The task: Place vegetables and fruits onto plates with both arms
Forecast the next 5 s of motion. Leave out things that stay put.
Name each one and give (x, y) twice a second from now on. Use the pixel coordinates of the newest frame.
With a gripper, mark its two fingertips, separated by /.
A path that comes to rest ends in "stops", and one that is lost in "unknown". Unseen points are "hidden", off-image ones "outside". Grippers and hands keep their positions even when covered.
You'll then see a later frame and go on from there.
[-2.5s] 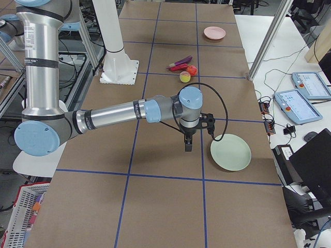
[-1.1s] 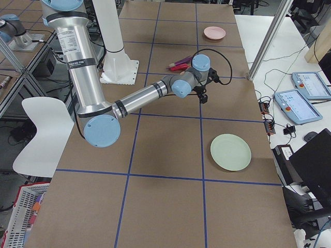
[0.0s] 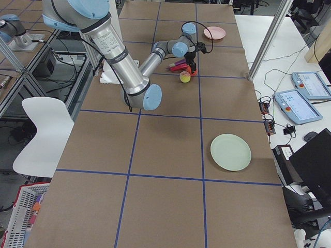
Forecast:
yellow peach: (185, 77) (185, 77) (185, 77) (188, 77) (196, 77) (211, 104) (225, 131) (230, 140) (230, 139) (235, 140) (235, 140)
robot's right gripper: (188, 65)/(193, 73) (184, 68)/(189, 75) (183, 73)/(187, 79) (184, 73)/(188, 79) (201, 78)/(207, 85) (224, 107)/(233, 116) (228, 134)/(237, 144) (229, 129)/(238, 141) (226, 100)/(233, 111) (211, 69)/(216, 78) (194, 58)/(197, 66)

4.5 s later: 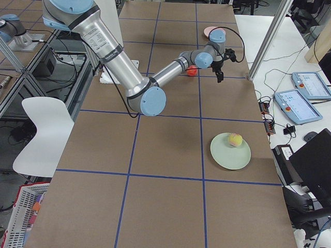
red pomegranate: (192, 71) (192, 71) (192, 71) (194, 71) (201, 73) (226, 96) (239, 135) (235, 144) (230, 152) (226, 159) (234, 158)
robot's right gripper: (213, 71)/(217, 80) (195, 58)/(198, 66) (190, 63)/(193, 70) (189, 69)/(192, 74) (198, 70)/(202, 75) (221, 92)/(227, 99) (234, 129)/(243, 138) (234, 145)/(238, 157) (236, 141)/(240, 156) (233, 133)/(237, 148) (221, 133)/(225, 149)

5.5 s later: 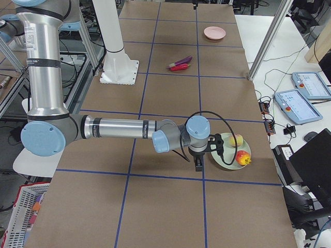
purple eggplant: (181, 61) (181, 61) (181, 61) (181, 61) (181, 60) (180, 59) (194, 47) (202, 40) (208, 36) (213, 33) (213, 33)
robot's left gripper: (196, 9)/(194, 12) (189, 27)/(190, 30) (183, 47)/(187, 52) (182, 57)/(187, 62) (182, 61)/(186, 64) (186, 59)/(188, 61) (201, 45)/(202, 48) (215, 32)/(214, 35) (217, 31)/(217, 34) (220, 28)/(220, 35) (216, 38)/(217, 44)
robot's right gripper: (197, 149)/(199, 167) (190, 153)/(193, 170) stops

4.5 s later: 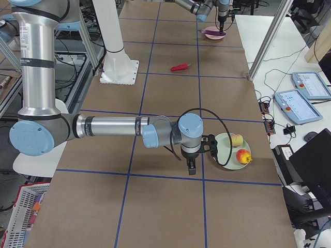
red chili pepper: (179, 67) (179, 67) (179, 67) (179, 67) (180, 66) (191, 53) (202, 40) (210, 32) (216, 26) (216, 28) (215, 30)
robot's left gripper: (220, 28)/(219, 35) (217, 37)/(218, 43) (201, 54)/(204, 59) (185, 62)/(188, 69) (178, 67)/(180, 72) (179, 64)/(180, 67) (197, 45)/(197, 48) (216, 27)/(215, 30) (218, 25)/(217, 27) (217, 22)/(216, 28) (211, 12)/(209, 17)

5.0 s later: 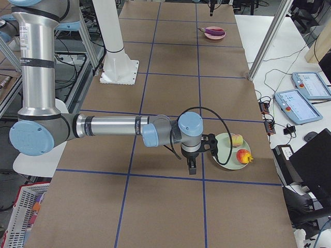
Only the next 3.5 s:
robot's left gripper: (211, 12)/(209, 17) outside/(193, 4) outside outside outside stops

